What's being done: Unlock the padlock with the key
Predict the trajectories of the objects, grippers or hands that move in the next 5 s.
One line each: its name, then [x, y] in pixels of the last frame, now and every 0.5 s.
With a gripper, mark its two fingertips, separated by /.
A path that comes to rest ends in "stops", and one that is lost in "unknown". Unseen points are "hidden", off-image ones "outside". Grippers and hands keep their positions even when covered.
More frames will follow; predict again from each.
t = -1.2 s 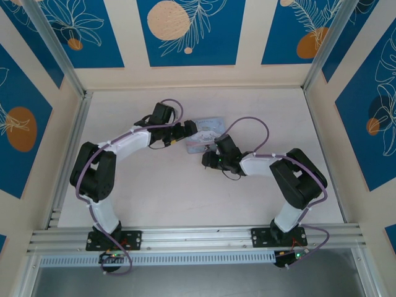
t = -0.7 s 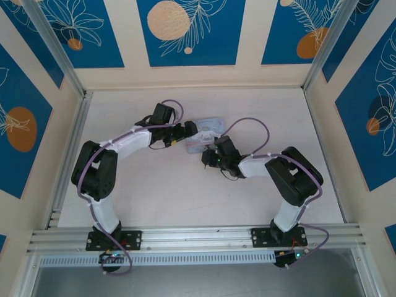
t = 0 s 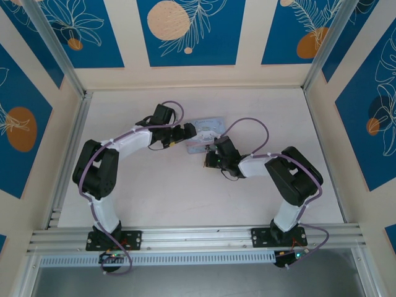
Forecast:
light blue cartoon tin box: [205, 135] [207, 136] [209, 136] [210, 136] [212, 135] [213, 134] [218, 140] [220, 143] stops
small blue padlock: [207, 154] [209, 154] [211, 154] [215, 152] [220, 150] [225, 147] [226, 154] [224, 159] stops
small metal key: [205, 163] [206, 162] [207, 161] [211, 159] [216, 156] [222, 152] [224, 160] [220, 165] stops
robot's left gripper: [176, 142]/[193, 134] [172, 141]/[190, 136] [174, 143]/[193, 140] [176, 143]/[194, 139] [179, 144]/[196, 140] [181, 144]/[198, 141] [180, 145]/[198, 141] [179, 146]/[198, 142] [184, 144]/[203, 141] [186, 147]/[205, 145] [186, 148]/[205, 146]
robot's right gripper: [208, 158]/[209, 158] [210, 159]/[211, 159] [210, 158]/[211, 158] [212, 152]/[212, 153] [218, 141]/[219, 141] [224, 147]/[224, 148] [226, 156]/[227, 157] [228, 156]/[233, 161] [234, 164]/[240, 169] [225, 163]/[230, 167] [223, 160]/[227, 163]

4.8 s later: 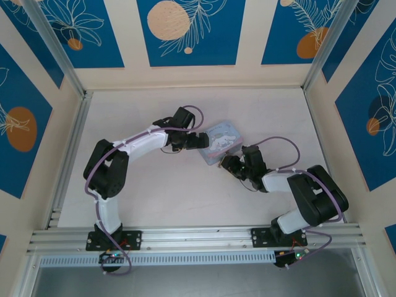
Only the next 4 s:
small blue padlock: [223, 160] [223, 159] [224, 157] [229, 154] [236, 154] [238, 175] [241, 182] stops
small metal key: [220, 166] [221, 166] [222, 163] [226, 159] [233, 159] [234, 181] [238, 187] stops
robot's left gripper: [186, 148]/[205, 145] [186, 148]/[205, 146] [184, 148]/[204, 146] [186, 147]/[205, 146] [185, 147]/[205, 145] [183, 141]/[203, 140] [154, 141]/[177, 140] [113, 141]/[138, 140] [106, 151]/[128, 148]
robot's right gripper: [223, 161]/[228, 165] [224, 159]/[226, 161] [225, 160]/[226, 160] [230, 154]/[230, 155] [239, 153]/[239, 153] [237, 172]/[242, 179] [243, 157]/[256, 171] [256, 133]/[276, 144] [259, 138]/[281, 143]

